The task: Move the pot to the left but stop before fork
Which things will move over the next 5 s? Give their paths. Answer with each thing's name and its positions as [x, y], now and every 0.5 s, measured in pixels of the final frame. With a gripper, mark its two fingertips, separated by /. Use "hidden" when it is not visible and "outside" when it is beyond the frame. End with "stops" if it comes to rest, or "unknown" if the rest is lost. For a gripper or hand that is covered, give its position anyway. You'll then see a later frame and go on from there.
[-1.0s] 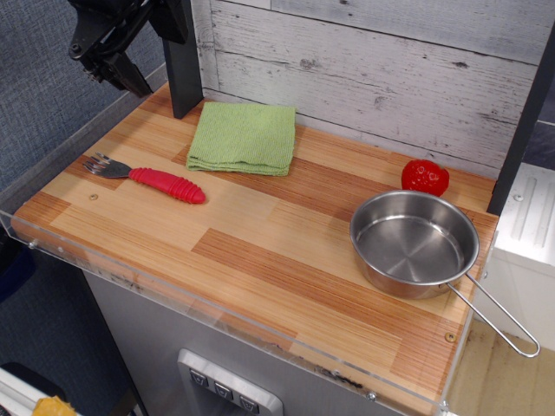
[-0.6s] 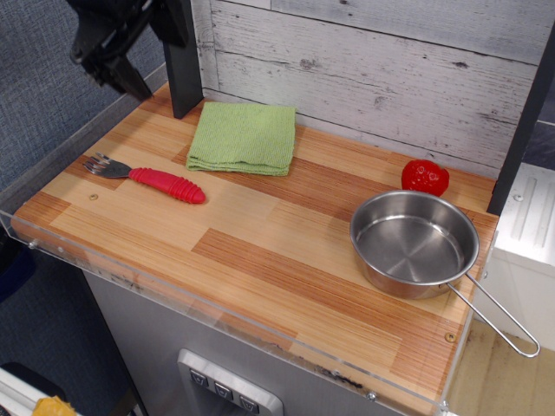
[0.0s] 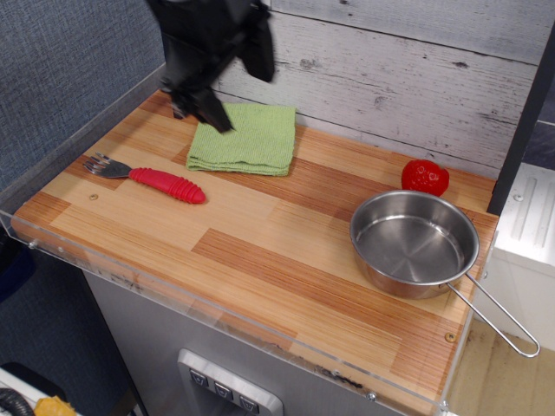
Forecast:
steel pot with wire handle: [416, 247] [416, 247] [416, 247] [416, 247] [416, 247] [415, 247] [414, 248] [402, 223] [382, 182] [284, 153] [218, 177]
black robot gripper: [228, 131]/[268, 81] [275, 177]/[331, 138] [309, 217]/[379, 201] [319, 243]/[391, 239] [318, 264]/[388, 262] [333, 265]/[377, 262] [345, 263]/[362, 259] [332, 236]/[347, 232] [308, 198]/[323, 193] [216, 175]/[232, 171] [155, 203]/[171, 197]

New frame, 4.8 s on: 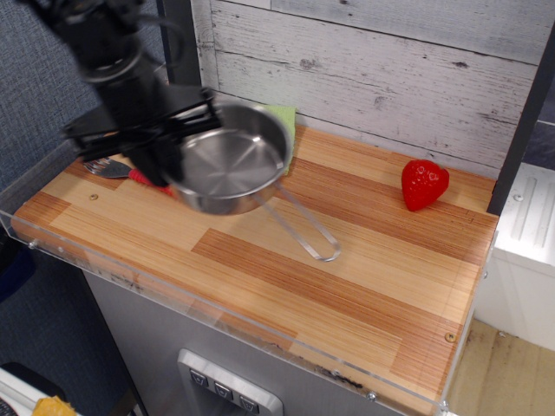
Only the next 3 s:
steel pot with wire handle: [225, 160] [207, 203] [209, 224] [210, 230] stops
black robot gripper: [162, 186]/[178, 181] [145, 227]/[162, 221] [150, 246]/[166, 240] [152, 257]/[169, 249] [137, 263]/[185, 248] [126, 235]/[192, 216] [122, 179]/[194, 160]

